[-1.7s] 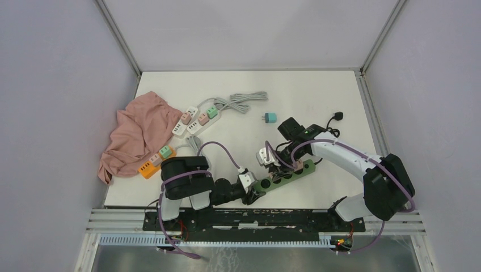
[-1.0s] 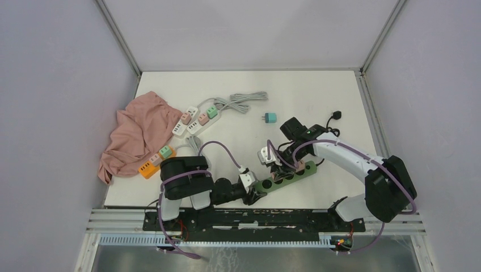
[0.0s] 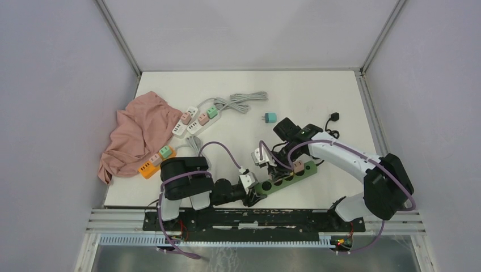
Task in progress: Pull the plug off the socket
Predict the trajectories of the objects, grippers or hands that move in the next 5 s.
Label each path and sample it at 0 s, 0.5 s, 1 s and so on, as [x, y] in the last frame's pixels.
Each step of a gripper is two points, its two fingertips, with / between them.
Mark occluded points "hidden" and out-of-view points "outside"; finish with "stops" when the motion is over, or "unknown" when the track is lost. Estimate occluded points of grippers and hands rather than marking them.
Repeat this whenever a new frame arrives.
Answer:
green power strip: [286, 179] [286, 180] [286, 181] [286, 181] [286, 181] [286, 181] [286, 181] [286, 182] [285, 182] [283, 184] [279, 186]
pink plug: [276, 177] [276, 165] [276, 153] [274, 144] [272, 136] [271, 128] stops
yellow plug: hidden hidden [290, 174] [290, 174] [290, 174] [290, 174] [290, 174] [290, 174] [288, 175] [285, 178] [281, 180]
robot's left gripper: [263, 185]/[267, 194] [263, 184]/[268, 194] [261, 180]/[269, 194] [253, 175]/[263, 191] [249, 171]/[260, 187] [248, 170]/[260, 186] [253, 171]/[263, 186] [254, 170]/[264, 186] [255, 172]/[264, 190] [256, 172]/[265, 191] [261, 173]/[270, 192]
robot's right gripper: [271, 181]/[269, 175] [272, 180]/[269, 175] [272, 149]/[272, 145] [269, 124]/[272, 123] [266, 119]/[277, 119] [285, 118]/[295, 111] [290, 151]/[293, 131] [298, 177]/[294, 154] [292, 180]/[285, 165] [289, 176]/[287, 173] [281, 182]/[278, 177]

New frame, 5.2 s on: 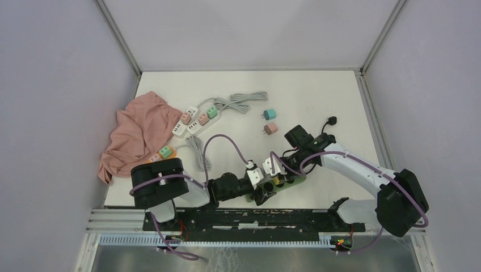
robot's left gripper: [267, 172]/[276, 192] [263, 175]/[272, 195] [264, 177]/[271, 195] [266, 181]/[271, 192] [267, 182]/[272, 193] stops

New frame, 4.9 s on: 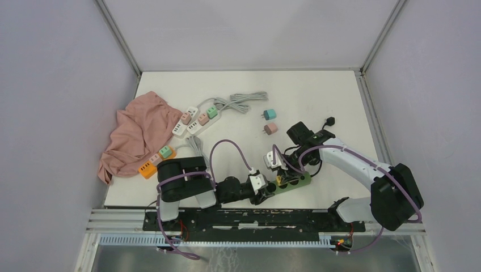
yellow plug: [282, 179] [283, 178] [283, 177] [283, 177] [281, 176] [279, 169] [286, 147] [289, 133] [286, 118] stops
robot's left gripper: [271, 183]/[275, 193] [272, 182]/[276, 192] [272, 182]/[276, 192] [272, 182]/[276, 192] [272, 182]/[276, 192] [272, 181]/[276, 191] [265, 174]/[274, 191] [265, 166]/[275, 185] [263, 166]/[273, 185] [263, 165]/[274, 183] [263, 164]/[274, 181]
robot's right gripper: [280, 182]/[277, 177] [282, 182]/[280, 176] [280, 180]/[278, 175] [281, 182]/[279, 177] [279, 178]/[278, 173] [278, 171]/[277, 166] [286, 145]/[286, 141] [289, 128]/[291, 126] [285, 113]/[288, 111] [285, 115]/[288, 116] [288, 116]/[290, 117]

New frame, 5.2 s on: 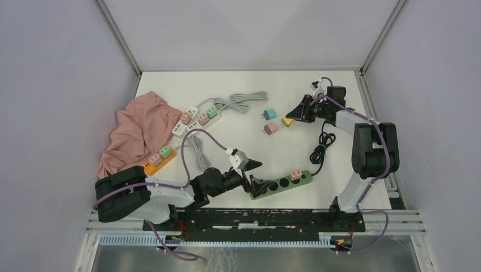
robot's right gripper: [288, 116]/[291, 117] [288, 119]/[290, 121] [283, 115]/[292, 122] [288, 111]/[299, 111] [292, 124]/[301, 113] [294, 150]/[298, 133] [298, 159]/[301, 139] [301, 167]/[302, 147] [302, 172]/[302, 151] [303, 175]/[301, 153] [303, 177]/[301, 155]

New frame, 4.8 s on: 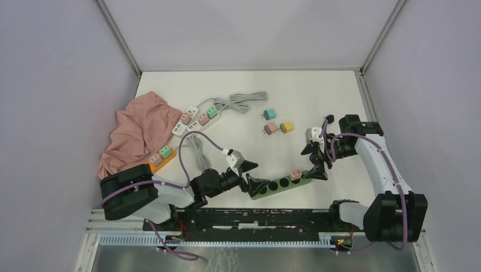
green power strip: [282, 184] [282, 184] [282, 184] [282, 184] [282, 184] [281, 185] [281, 185] [280, 186] [274, 189] stops
pink plug: [296, 174] [296, 174] [296, 174] [296, 174] [296, 174] [295, 175] [295, 175] [292, 178] [287, 181] stops
robot's left gripper: [259, 165]/[270, 180] [258, 164]/[269, 179] [257, 164]/[268, 178] [255, 163]/[267, 178] [254, 163]/[266, 178] [253, 164]/[265, 178] [253, 164]/[265, 178] [257, 168]/[267, 184] [258, 173]/[267, 191] [263, 172]/[271, 189] [263, 177]/[270, 195]
robot's right gripper: [303, 176]/[301, 154] [304, 178]/[301, 156] [305, 180]/[301, 158] [306, 183]/[301, 161] [308, 186]/[302, 164] [305, 187]/[299, 169] [296, 181]/[292, 171] [294, 180]/[292, 174] [286, 184]/[284, 178] stops

